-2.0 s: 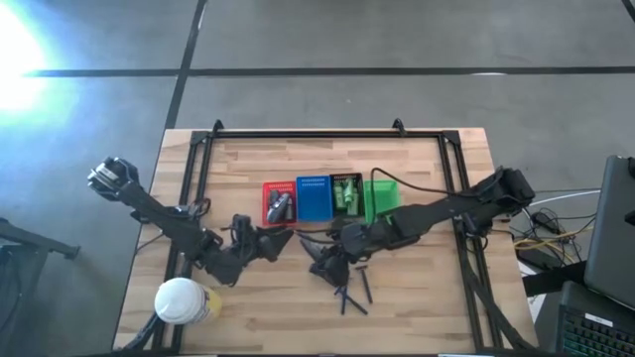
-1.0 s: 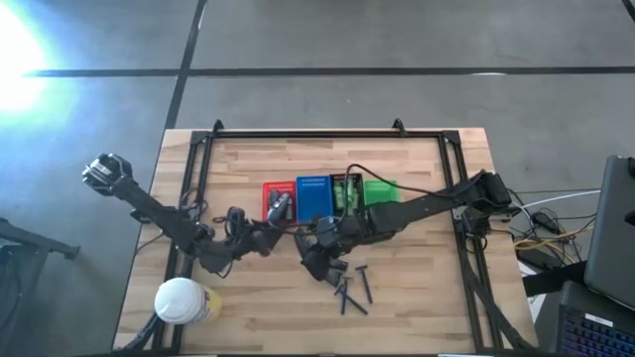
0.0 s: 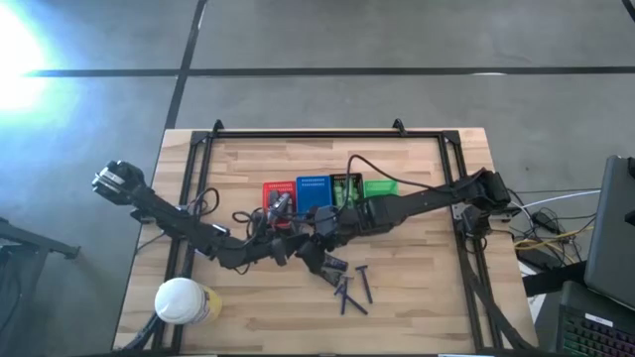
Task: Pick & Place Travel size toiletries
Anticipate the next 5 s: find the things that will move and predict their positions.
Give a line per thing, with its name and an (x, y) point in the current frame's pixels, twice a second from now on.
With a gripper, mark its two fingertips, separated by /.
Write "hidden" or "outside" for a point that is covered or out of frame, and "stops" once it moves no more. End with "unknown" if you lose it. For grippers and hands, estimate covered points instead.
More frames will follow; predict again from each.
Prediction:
small gray bottle: (302, 239) (302, 239) (300, 238) (287, 210) (278, 210) (272, 212) stops
robot's left gripper: (304, 230)/(309, 235) (305, 229)/(308, 234) (295, 221)/(301, 224) (285, 200)/(291, 202) (284, 196)/(291, 198) (285, 200)/(293, 202) (283, 191)/(296, 195) (293, 220)/(305, 231) (287, 239)/(298, 247) (298, 257)/(306, 269) (294, 271)/(301, 286)
robot's right gripper: (297, 254)/(303, 246) (296, 253)/(303, 245) (309, 259)/(320, 244) (333, 240)/(345, 223) (358, 226)/(372, 211) (356, 236)/(371, 221) (359, 245)/(373, 230) (363, 255)/(375, 237) (374, 275)/(382, 255) (387, 300)/(393, 279) (364, 294)/(379, 280)

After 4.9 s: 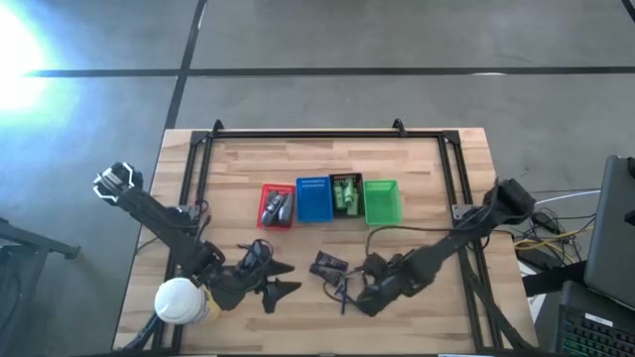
blue disposable razor: (365, 284) hidden hidden hidden hidden (383, 207) stops
robot's left gripper: (295, 269)/(302, 284) (293, 276)/(297, 293) (287, 270)/(290, 289) (287, 265)/(290, 284) (289, 259)/(294, 276) (292, 251)/(298, 266) (292, 249)/(299, 263) (292, 247)/(298, 261) (292, 246)/(298, 261) (291, 247)/(297, 263) (291, 252)/(297, 268)
robot's right gripper: (365, 297)/(380, 281) (363, 290)/(377, 281) (366, 287)/(372, 282) (375, 275)/(377, 273) (382, 229)/(384, 229) (380, 208)/(382, 208) (382, 210)/(384, 210) (372, 206)/(384, 202) (366, 236)/(380, 227) (363, 307)/(371, 292) (351, 311)/(358, 297)

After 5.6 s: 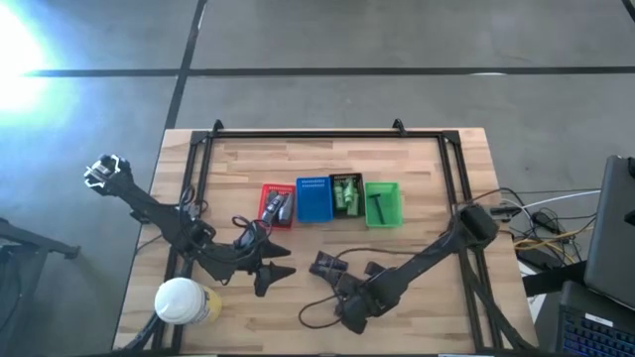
robot's right gripper: (357, 299)/(358, 298) (384, 234)/(386, 233) (384, 211)/(386, 210) (383, 212)/(387, 211) (379, 214)/(390, 211) (373, 213)/(385, 210) (372, 244)/(384, 241) (358, 294)/(370, 291) (341, 306)/(353, 303) stops

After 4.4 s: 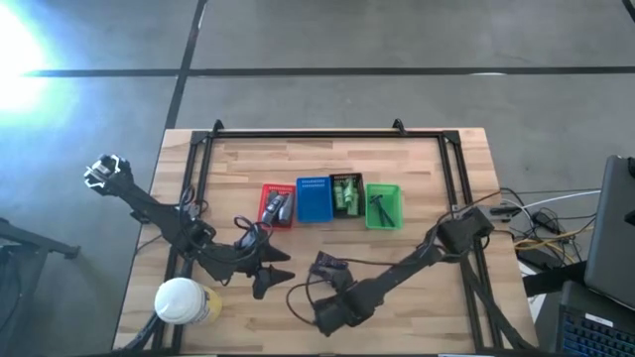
robot's right gripper: (338, 305)/(349, 301) (341, 303)/(351, 299) (341, 301)/(352, 297) (344, 297)/(351, 294) (354, 298)/(357, 296) (349, 307)/(343, 291) (345, 298)/(342, 284) (346, 292)/(346, 288) (352, 275)/(353, 273) (368, 220)/(370, 219) (364, 215)/(366, 214)

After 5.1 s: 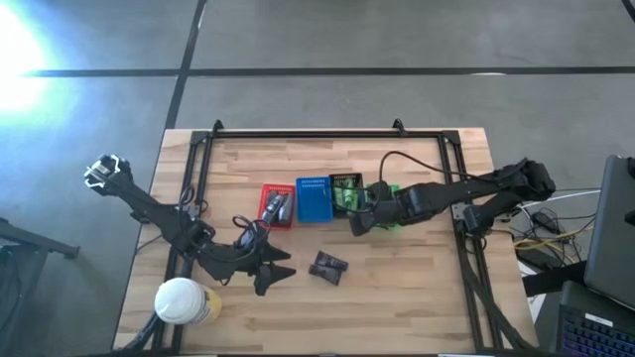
robot's right gripper: (364, 215)/(366, 214) (366, 215)/(368, 214) (374, 218)/(376, 217) (380, 211)/(383, 210) (377, 209)/(385, 207) (358, 241)/(370, 230) (345, 273)/(350, 259) (338, 268)/(341, 254) (339, 265)/(340, 258) (325, 234)/(330, 231) (312, 214)/(318, 213)

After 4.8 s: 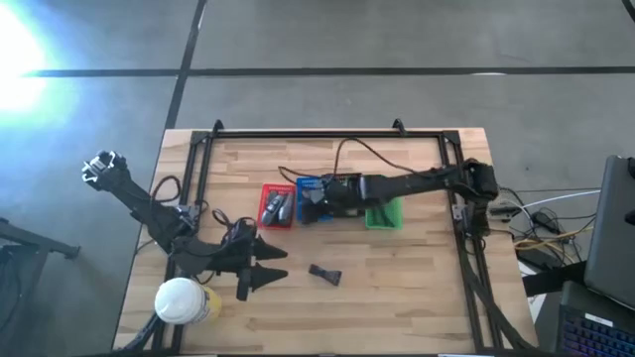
dark toiletry tube: (325, 274) (325, 274) (325, 274) (325, 274) (325, 274) (325, 274) (325, 274) (325, 273) (324, 271) hidden (311, 205)
robot's left gripper: (287, 254)/(288, 272) (286, 254)/(286, 271) (288, 259)/(289, 275) (287, 273)/(286, 290) (292, 291)/(292, 314) (321, 266)/(319, 287) (329, 264)/(324, 286) (322, 263)/(320, 279) (319, 258)/(321, 266) (308, 195)/(314, 196) (304, 197)/(318, 198)
robot's right gripper: (309, 212)/(314, 210) (310, 209)/(319, 207) (314, 220)/(327, 211) (337, 282)/(345, 265) (357, 294)/(366, 278) (389, 271)/(398, 252) (398, 260)/(406, 242) (398, 258)/(405, 242) (395, 254)/(403, 241) (383, 237)/(395, 225) (382, 237)/(394, 224)

